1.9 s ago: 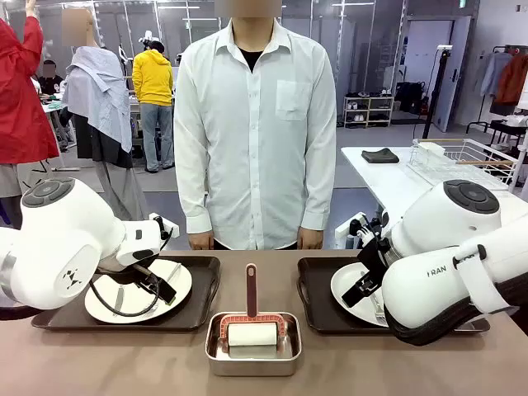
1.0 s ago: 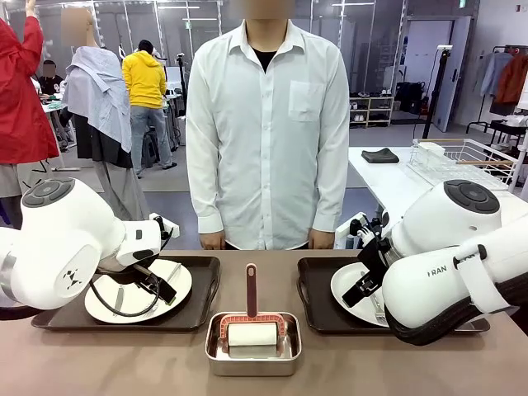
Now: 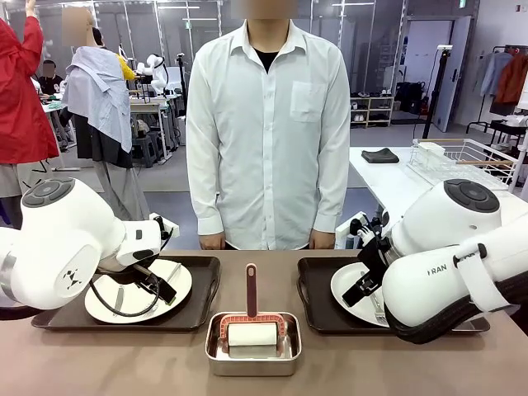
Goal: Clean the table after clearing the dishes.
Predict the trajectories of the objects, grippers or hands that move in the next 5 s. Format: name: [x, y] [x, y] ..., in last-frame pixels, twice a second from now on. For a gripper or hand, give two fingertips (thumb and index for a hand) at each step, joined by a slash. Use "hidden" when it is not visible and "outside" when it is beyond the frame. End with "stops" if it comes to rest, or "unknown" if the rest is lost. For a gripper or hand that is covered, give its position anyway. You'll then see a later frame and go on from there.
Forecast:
dark brown tray: [132, 294] [132, 294] [132, 294] [132, 294] [132, 294] [132, 294] [132, 294] [132, 294] [149, 280] [200, 253] [273, 221]
white plate: [139, 290] [139, 290] [139, 290] [139, 290] [139, 290] [139, 290] [139, 290] [139, 290] [155, 276] [205, 249] [274, 217]
silver knife: [120, 289] [120, 289] [120, 289] [120, 289] [120, 289] [120, 289] [120, 289] [120, 289] [137, 276] hidden hidden
silver fork: [160, 291] [160, 291] [160, 291] [160, 291] [160, 291] [160, 291] [160, 291] [160, 291] [174, 277] [220, 249] [284, 216]
hand on the left: [223, 249]/[217, 255] [222, 249]/[216, 255] [220, 249]/[214, 255] [220, 249]/[214, 255] [224, 248]/[219, 254] [228, 247]/[222, 253] [175, 243]/[168, 250] [77, 259]/[67, 265] [74, 264]/[66, 268] [145, 248]/[139, 253] [248, 221]/[242, 228]
hand on the right: [311, 247]/[316, 254] [310, 247]/[315, 254] [309, 247]/[315, 254] [309, 247]/[315, 254] [313, 247]/[318, 254] [319, 248]/[324, 255] [283, 240]/[285, 248] [226, 259]/[234, 275] [228, 257]/[235, 268] outside outside
robot's left gripper: [170, 300]/[144, 282] [177, 286]/[151, 273] [137, 226]/[121, 232] [48, 225]/[34, 247] outside outside stops
robot's right gripper: [376, 283]/[349, 303] [370, 264]/[344, 276] [391, 244]/[371, 233] [488, 258]/[479, 224] outside outside stops

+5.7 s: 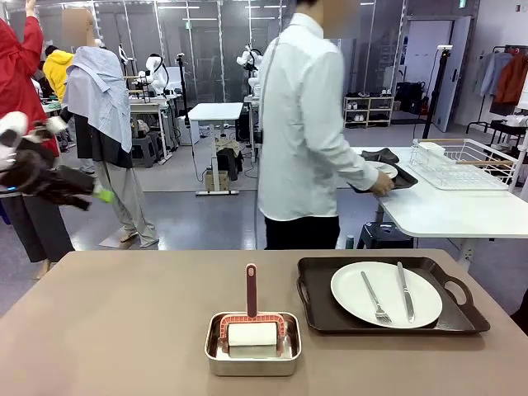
pink lint roller: [252, 319] [252, 319] [252, 319] [252, 319] [252, 319] [252, 319] [252, 319] [252, 319] [252, 320] [252, 319] [235, 302]
dark brown tray: [375, 175] [381, 174] [387, 174] [393, 173] stops
white plate: [370, 171] [376, 171] [383, 172] [389, 172] stops
silver knife: hidden hidden hidden [387, 175] [388, 171] [389, 167] [392, 147] [393, 123] [386, 120] [383, 119] [397, 122]
silver fork: [373, 168] [378, 169] [384, 170] [389, 172] stops
dark gray cloth: [380, 156] [380, 156] [380, 156] [380, 156] [376, 155] [370, 147] [380, 133] [390, 127] [386, 123] [385, 123] [377, 128]
hand on the left: [392, 184]/[386, 194] [395, 181]/[390, 188] [398, 177]/[394, 183] [402, 174]/[398, 177] [388, 168]/[384, 172] [388, 166]/[383, 170] [390, 147]/[384, 153] [391, 126]/[388, 133] [384, 123]/[382, 131] [380, 122]/[380, 130] [391, 124]/[390, 131]
hand on the right: outside outside outside outside [362, 154]/[367, 158] [360, 149]/[365, 153] outside [387, 112]/[388, 118] [391, 113]/[387, 119] [388, 113]/[384, 120] [387, 119]/[382, 125]
robot's left gripper: [103, 197]/[83, 205] [194, 220]/[179, 213] [229, 244]/[223, 230] [231, 249]/[227, 234] [234, 257]/[233, 239] [253, 282]/[253, 263] [255, 292]/[257, 275] [253, 299]/[255, 284] [255, 298]/[255, 294] [253, 299]/[254, 295] [250, 281]/[248, 277]

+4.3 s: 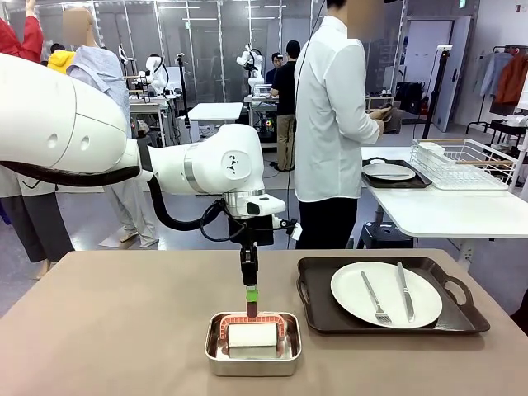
pink lint roller: [252, 320] [252, 318] [210, 278] [166, 282] [159, 284] [163, 286] [172, 292] [181, 299] [163, 300] [139, 299] [89, 298]
silver knife: [383, 118] [384, 121] [417, 123] [430, 146] hidden hidden hidden hidden hidden hidden hidden
silver fork: [391, 174] [391, 174] [391, 174] [391, 174] [391, 174] [391, 166] [391, 147] [391, 128] [389, 124] [386, 125] [402, 124]
dark gray cloth: [388, 120] [381, 127] [370, 129] [364, 133] [369, 137] [377, 138] [386, 134] [395, 130] [395, 129] [392, 130] [383, 132]
hand on the left: [382, 121]/[382, 130] [378, 123]/[378, 130] [411, 125]/[409, 131] [433, 140]/[429, 146] [409, 160]/[404, 165] [388, 164]/[383, 169] [390, 145]/[385, 151] [391, 126]/[387, 133] [388, 123]/[385, 131] [384, 125]/[382, 132] [400, 123]/[398, 130]
hand on the right: [389, 109]/[386, 116] [387, 119]/[382, 125] outside outside outside outside outside [390, 121]/[391, 128] [388, 120]/[390, 127] [386, 118]/[390, 125] outside
robot's left gripper: [254, 297]/[254, 297] [253, 296]/[252, 293] [213, 250]/[209, 249] [145, 266]/[140, 268] [147, 265]/[141, 267] [156, 270]/[150, 273] [169, 276]/[163, 281] [172, 284]/[167, 289] [162, 286]/[157, 291] [127, 286]/[123, 290] [77, 283]/[72, 287]

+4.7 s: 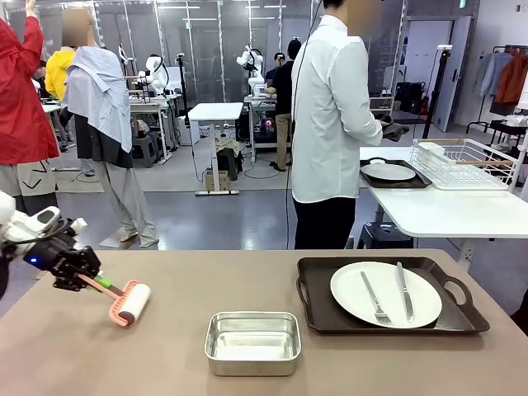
pink lint roller: [120, 298] [68, 297] [28, 285] [11, 262] [14, 271] [14, 271] [54, 233] [136, 220] [184, 246] [205, 266] [205, 266]
white plate: [389, 172] [389, 172] [389, 172] [388, 172] [388, 172] [387, 170] [388, 172] [388, 172] [388, 172] [390, 166] [394, 156]
silver fork: [385, 125] [413, 123] [429, 130] [430, 146] hidden hidden hidden hidden hidden hidden hidden
dark gray cloth: [391, 130] [377, 133] [368, 135] [367, 138] [368, 142] [380, 147] [389, 153] [392, 154] [392, 148] [393, 147] [395, 152]
hand on the left: [382, 125]/[380, 132] [412, 122]/[410, 128] [431, 127]/[429, 133] [431, 145]/[427, 152] [416, 171]/[410, 177] [400, 172]/[395, 181] [394, 175]/[389, 183] [386, 181]/[381, 189] [387, 178]/[382, 185] [391, 165]/[386, 172] [391, 149]/[386, 156]
hand on the right: [384, 116]/[389, 125] outside outside outside outside outside [382, 142]/[391, 142] [385, 142]/[395, 145] [382, 139]/[391, 140] [379, 136]/[388, 135] outside
robot's left gripper: [108, 285]/[104, 289] [57, 282]/[52, 286] [10, 274]/[3, 277] outside outside outside [49, 215]/[44, 216] [137, 197]/[135, 194] [188, 230]/[188, 225] [201, 244]/[202, 239] [201, 244]/[202, 239]

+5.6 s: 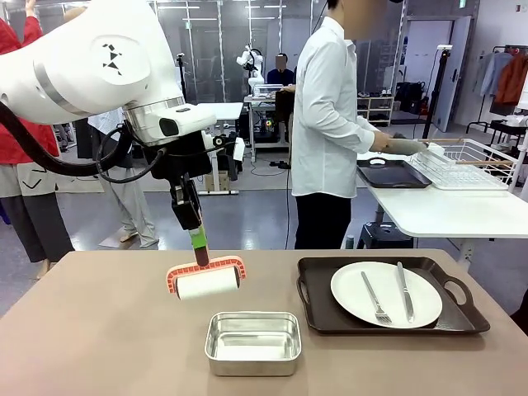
pink lint roller: [205, 266] [205, 267] [215, 288] [223, 301] [239, 311] [250, 318] [251, 322] [250, 324] [249, 326] stops
white plate: [398, 147] [448, 126] [487, 133] [477, 146] [483, 149] stops
dark gray cloth: [400, 145] [391, 143] [382, 133] hidden [370, 142] [377, 150] [376, 154] stops
hand on the left: [392, 139]/[388, 148] [438, 125]/[431, 134] [492, 116]/[487, 126] [490, 128]/[490, 138] [473, 144]/[466, 154] [383, 187]/[375, 194] [361, 195]/[352, 200] [355, 195]/[345, 199] [347, 195]/[336, 198] outside outside
hand on the right: outside outside outside outside outside [366, 148]/[373, 144] [364, 154]/[371, 149] [362, 152]/[370, 148] [364, 151]/[374, 146] [356, 163]/[364, 163] [334, 182]/[338, 188]
robot's left gripper: [201, 244]/[202, 239] [204, 247]/[205, 242] [217, 269]/[218, 264] [225, 284]/[226, 279] [242, 293]/[243, 287] [255, 301]/[255, 296] [254, 308]/[254, 298] [253, 303]/[253, 288] [250, 297]/[251, 276] stops

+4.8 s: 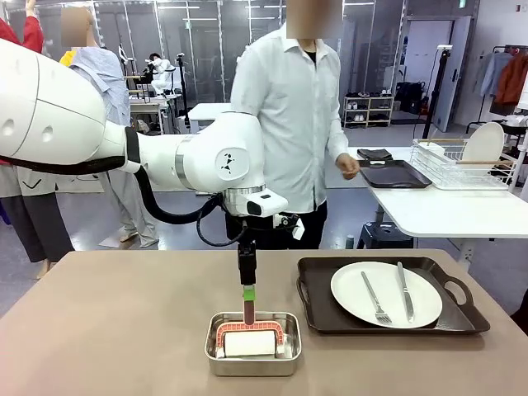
dark brown tray: [388, 295] [388, 295] [388, 295] [388, 295] [388, 295] [388, 295] [374, 285] [334, 253] [323, 220] [348, 191] [382, 170]
white plate: [386, 295] [386, 295] [386, 295] [386, 295] [386, 295] [386, 295] [373, 285] [334, 252] [325, 218] [350, 188] [382, 167]
silver knife: [406, 293] [406, 293] [406, 293] [406, 293] [406, 293] [406, 293] [392, 282] [349, 248] [334, 214] [356, 185] [385, 164]
silver fork: [375, 299] [375, 299] [375, 299] [375, 299] [375, 299] [375, 299] [365, 290] [330, 257] [321, 222] [348, 190] [382, 169]
hand on the left: outside [213, 225]/[210, 229] [245, 233]/[241, 238] [265, 237]/[263, 245] [279, 236]/[280, 246] [299, 263]/[293, 276] [291, 257]/[284, 266] [266, 234]/[258, 247] [263, 214]/[258, 223] [298, 194]/[291, 202] [351, 179]/[342, 186]
hand on the right: [346, 172]/[353, 177] [315, 197]/[316, 205] [336, 235]/[339, 243] [367, 241]/[373, 248] [383, 243]/[389, 249] [450, 267]/[464, 277] [417, 263]/[429, 266] [360, 229]/[373, 231] [335, 200]/[345, 201] [341, 174]/[349, 174] [357, 155]/[364, 155]
robot's left gripper: [250, 298]/[250, 277] [231, 259]/[226, 242] [165, 205]/[146, 208] [64, 212]/[40, 232] outside outside outside stops
robot's right gripper: outside outside outside outside outside outside outside outside outside outside [472, 219]/[459, 193]

